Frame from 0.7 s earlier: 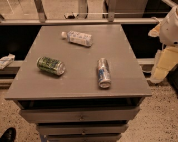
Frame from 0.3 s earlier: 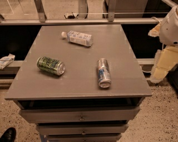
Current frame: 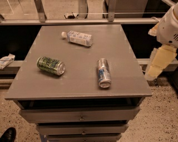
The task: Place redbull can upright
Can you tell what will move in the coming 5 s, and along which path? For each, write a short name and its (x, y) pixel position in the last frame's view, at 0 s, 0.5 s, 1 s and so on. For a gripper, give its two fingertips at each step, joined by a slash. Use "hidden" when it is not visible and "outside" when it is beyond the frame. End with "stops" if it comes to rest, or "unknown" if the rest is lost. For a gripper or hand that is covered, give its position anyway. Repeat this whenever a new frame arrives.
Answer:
blue and silver Red Bull can: (104, 73) (104, 73) (104, 73) (104, 73) (104, 73) (104, 73) (104, 73) (106, 70) (109, 60) (109, 51) (110, 48)
robot gripper with yellow fingers: (148, 78)/(149, 33) (126, 71)/(140, 37) (111, 69)/(134, 43) (99, 68)/(130, 51) (88, 68)/(125, 59) (87, 69)/(118, 62) (95, 70)/(108, 66) (96, 66)/(108, 62) (98, 55)/(109, 50) (97, 44)/(107, 38) (100, 39)/(107, 33)

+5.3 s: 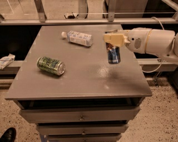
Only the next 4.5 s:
blue and silver Red Bull can: (113, 47) (107, 47) (107, 48) (105, 49) (104, 52) (104, 55) (103, 58) (103, 60) (104, 62) (105, 62)
robot gripper with yellow fingers: (105, 38)/(110, 32) (98, 40)/(106, 31) (99, 40)/(108, 32) (99, 42)/(107, 32) (99, 47)/(105, 35) (98, 52)/(104, 40) (98, 55)/(103, 43) (97, 56)/(103, 45) (97, 59)/(102, 47) (104, 71)/(113, 45)

